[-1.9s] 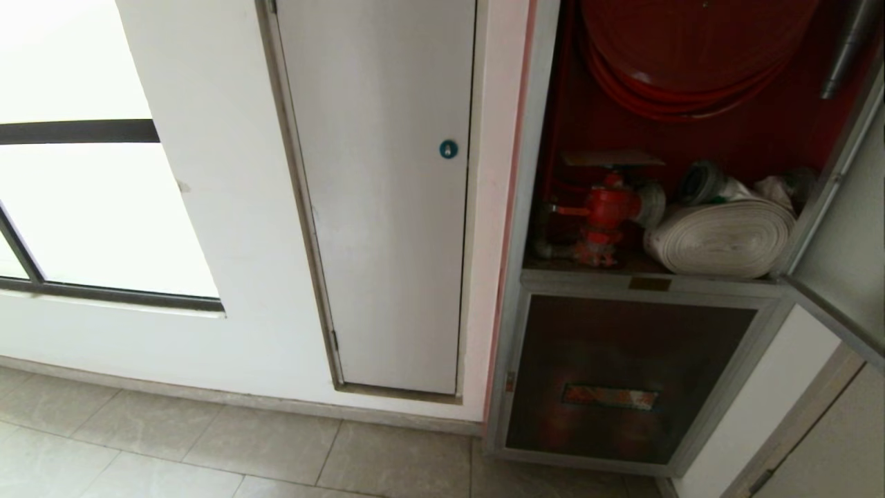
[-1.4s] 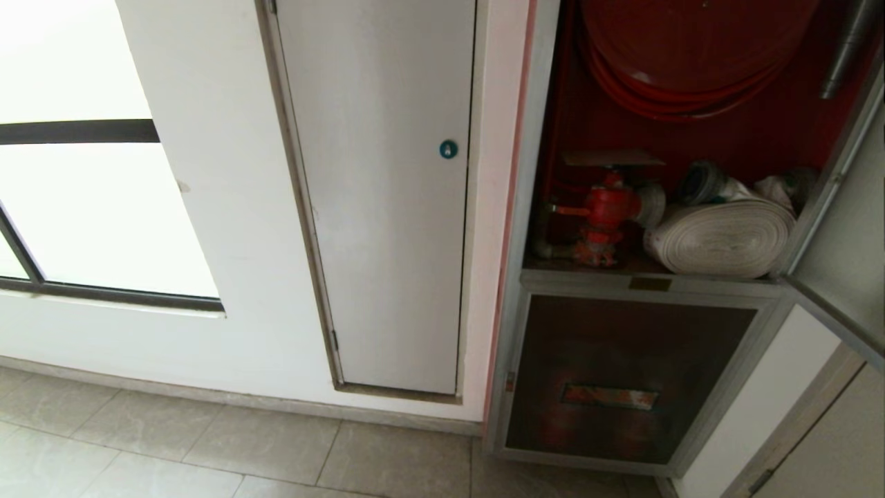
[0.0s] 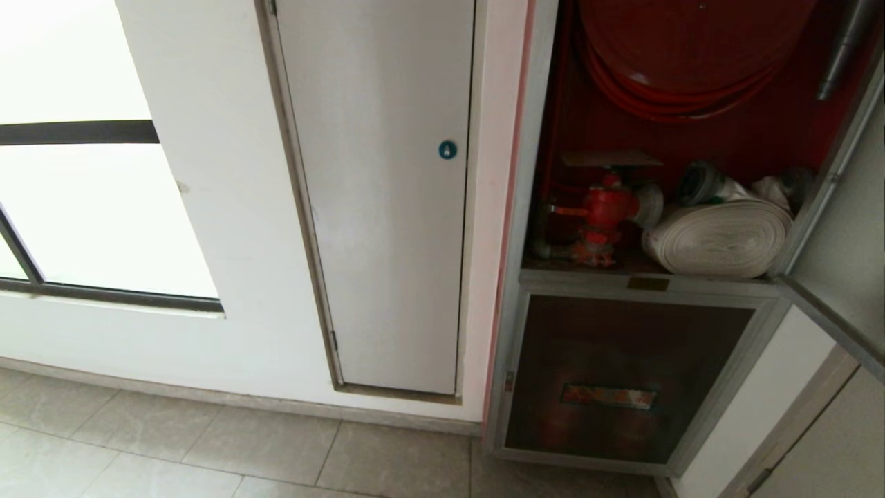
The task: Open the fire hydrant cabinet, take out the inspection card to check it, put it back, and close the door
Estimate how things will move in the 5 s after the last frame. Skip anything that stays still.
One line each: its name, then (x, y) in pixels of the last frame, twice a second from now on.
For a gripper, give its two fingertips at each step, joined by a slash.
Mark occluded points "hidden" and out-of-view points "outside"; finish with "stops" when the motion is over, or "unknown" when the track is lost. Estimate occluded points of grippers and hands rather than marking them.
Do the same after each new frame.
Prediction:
metal-framed glass cabinet door: (850, 228) (849, 233) (848, 238) (848, 241) (848, 243) (846, 247) (842, 257) (815, 228) (765, 166) (734, 135) (721, 127)
robot's right gripper: outside outside outside outside outside outside outside outside (772, 131)/(773, 132) (682, 110)/(683, 110) (640, 140)/(641, 141)

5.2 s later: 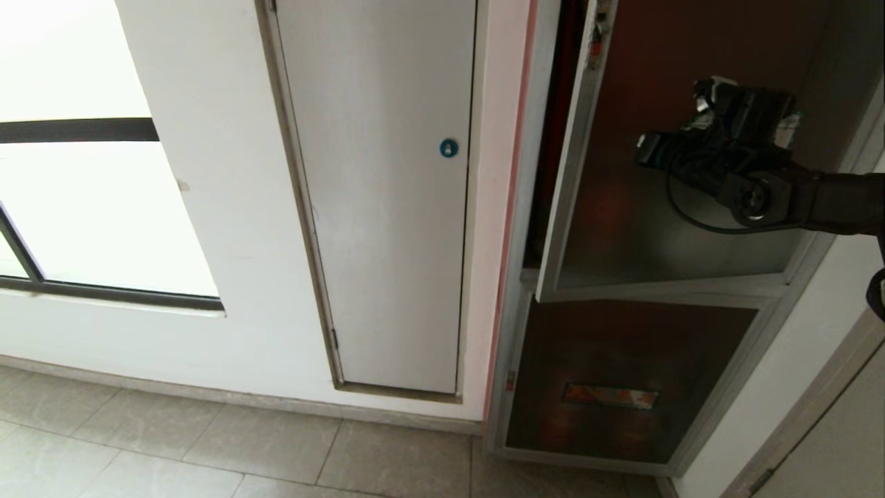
robot's right gripper: (639, 142)/(641, 142) (690, 120)/(691, 121) outside outside outside outside outside outside stops

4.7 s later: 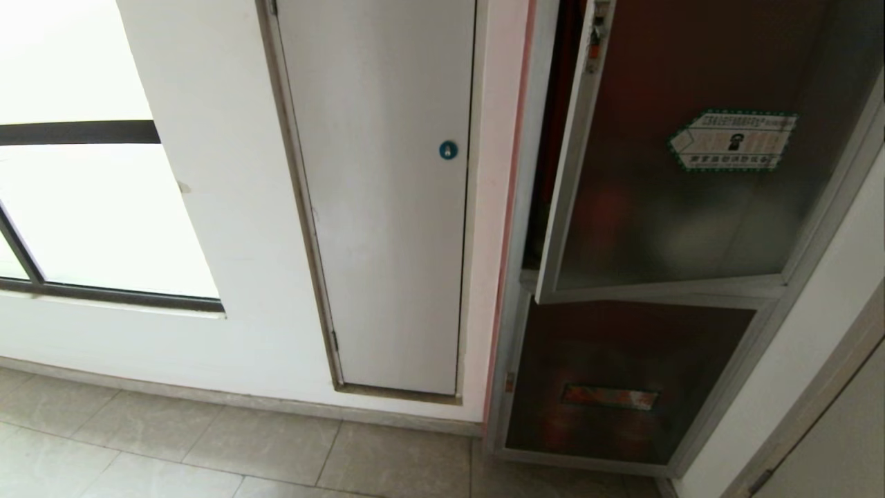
metal-framed glass cabinet door: (716, 124) (736, 135) (758, 158) (781, 188) (805, 224) stops

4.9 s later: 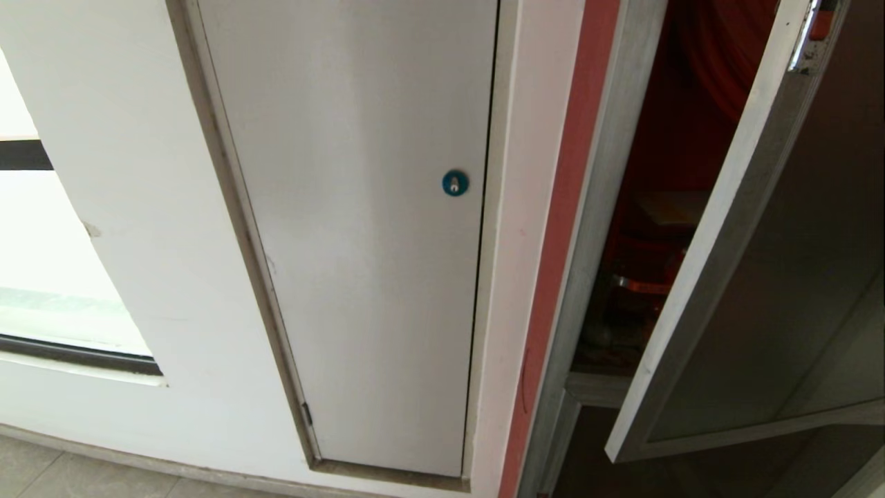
metal-framed glass cabinet door: (805, 225) (805, 225) (798, 218) (779, 198) (763, 184) stops
robot's right gripper: outside (828, 242)/(828, 241) (722, 191)/(723, 191) (674, 176)/(675, 176) (644, 175)/(646, 174) (639, 175)/(640, 174) (666, 155)/(667, 155) outside outside outside outside

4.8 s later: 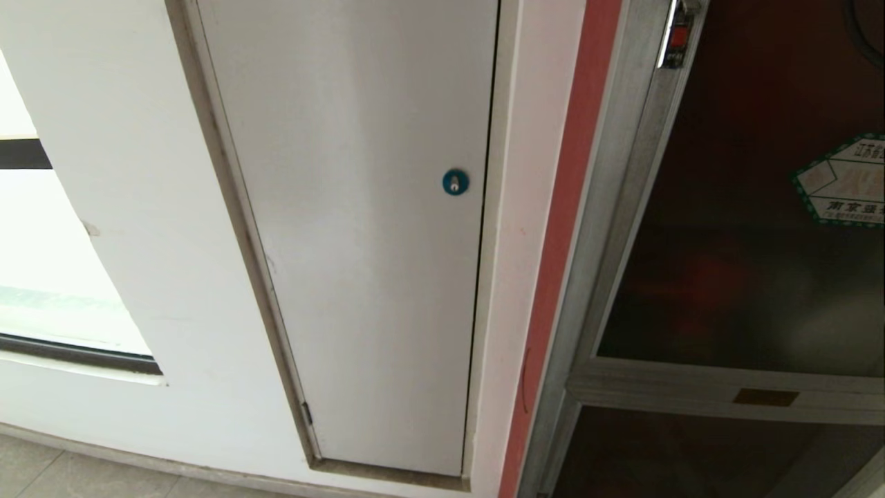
robot's right gripper: outside outside outside outside outside outside outside outside outside (683, 19)/(683, 20) (677, 29)/(678, 30)

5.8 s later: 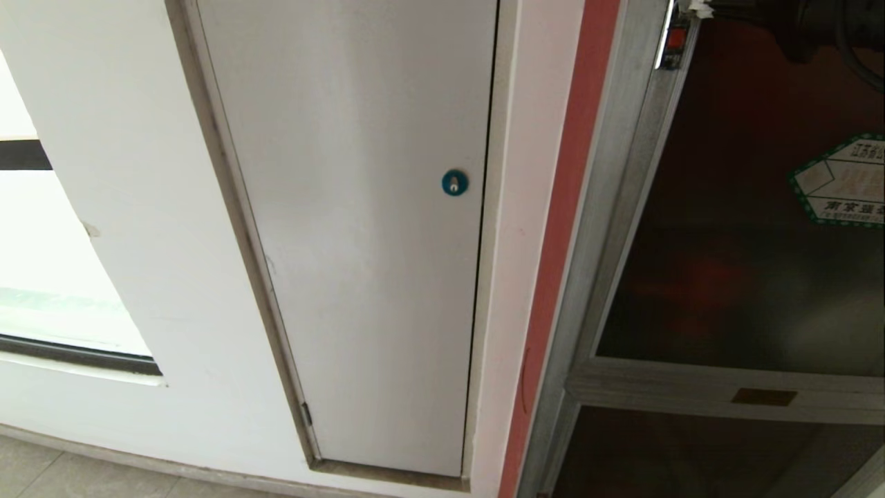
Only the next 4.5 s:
robot's right gripper: (684, 7)/(685, 9) outside outside outside outside outside outside (674, 8)/(675, 9) (672, 20)/(674, 21) (672, 31)/(673, 32)

